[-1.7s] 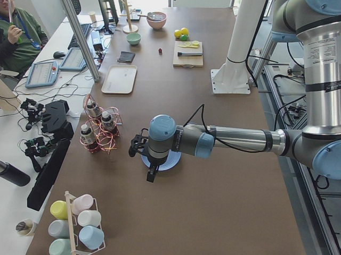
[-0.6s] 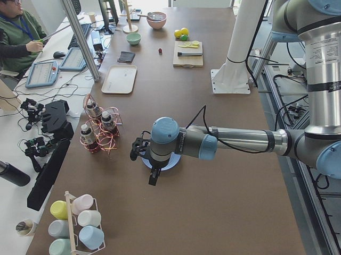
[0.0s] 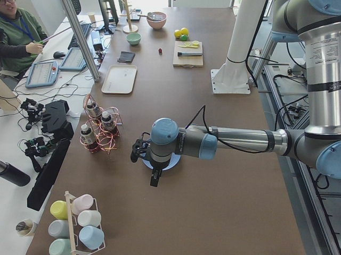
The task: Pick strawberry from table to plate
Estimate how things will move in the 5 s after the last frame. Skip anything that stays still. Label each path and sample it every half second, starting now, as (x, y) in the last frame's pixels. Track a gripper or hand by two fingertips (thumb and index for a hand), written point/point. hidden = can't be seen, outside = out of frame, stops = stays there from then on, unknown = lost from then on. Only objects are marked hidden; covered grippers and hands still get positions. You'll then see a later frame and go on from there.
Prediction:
person's hand: (39, 44)/(43, 46) (28, 48)/(32, 52) (18, 53)/(22, 57) (4, 70)/(6, 75) outside outside outside (10, 71)/(13, 74) stops
robot's left gripper: (155, 183)/(160, 164) (155, 183)/(160, 164) (155, 183)/(160, 165) (156, 183)/(161, 165) (157, 179)/(162, 160) (157, 176)/(161, 157) (154, 173)/(160, 154) (152, 175)/(157, 157) (151, 183)/(156, 165) (154, 182)/(158, 165) (155, 180)/(159, 164)

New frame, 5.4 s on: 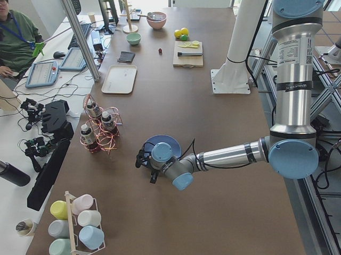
blue plate: (161, 152) (161, 152) (163, 150) (164, 144) (162, 122) (160, 101) (165, 86) (169, 72) (171, 75) (173, 77) (174, 78)
robot's left gripper: (153, 179)/(157, 164) (154, 178)/(157, 167) (156, 172)/(157, 169) (159, 162)/(159, 161) (154, 142)/(154, 141) (158, 118)/(158, 117) (161, 95)/(161, 94) (170, 84)/(170, 83) (175, 87)/(175, 86) (175, 90)/(175, 89) (171, 92)/(170, 85)
robot's right gripper: (175, 5)/(175, 2) (174, 6)/(175, 2) (174, 6)/(174, 2) (172, 6)/(173, 2) (168, 6)/(168, 3) (165, 13)/(165, 9) (163, 19)/(164, 16) (160, 26)/(162, 22) (159, 33)/(161, 29) (160, 36)/(162, 32) (161, 38)/(163, 34)

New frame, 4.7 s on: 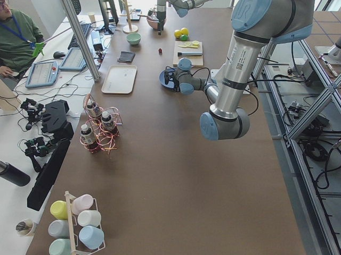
red strawberry: (160, 51) (160, 51) (160, 51) (160, 51) (160, 51) (159, 51) (161, 52) (165, 56) (168, 59) (171, 68) (173, 73)
robot's left gripper: (174, 90)/(174, 89) (168, 92)/(167, 82) (164, 96)/(165, 84) (163, 96)/(164, 84) (162, 97)/(164, 85) (163, 97)/(164, 85) (158, 98)/(160, 86) (147, 109)/(154, 98) (148, 128)/(157, 117) (153, 149)/(161, 137) (152, 158)/(160, 144)
robot's right gripper: (160, 37)/(163, 32) (161, 40)/(163, 35) (160, 47)/(162, 42) (160, 51)/(162, 46) (160, 53)/(162, 48) (160, 53)/(161, 51) (158, 52)/(159, 50) (162, 54)/(163, 52) (169, 62)/(169, 60) (173, 70)/(173, 68) (172, 77)/(173, 74)

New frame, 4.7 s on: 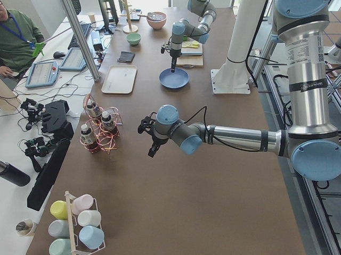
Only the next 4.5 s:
red strawberry: (173, 71) (173, 74) (173, 77) stops
robot's left gripper: (152, 155)/(161, 141) (152, 158)/(160, 145) (152, 160)/(160, 146) (152, 159)/(160, 146) (149, 168)/(159, 154) (147, 183)/(158, 167) (145, 184)/(156, 168) (144, 183)/(155, 167) stops
robot's right gripper: (173, 73)/(173, 71) (172, 79)/(172, 76) (173, 81)/(173, 78) (172, 80)/(173, 74) (168, 62)/(169, 56) (166, 39)/(166, 34) (168, 16)/(167, 11) (172, 4)/outside (174, 2)/outside (176, 2)/outside

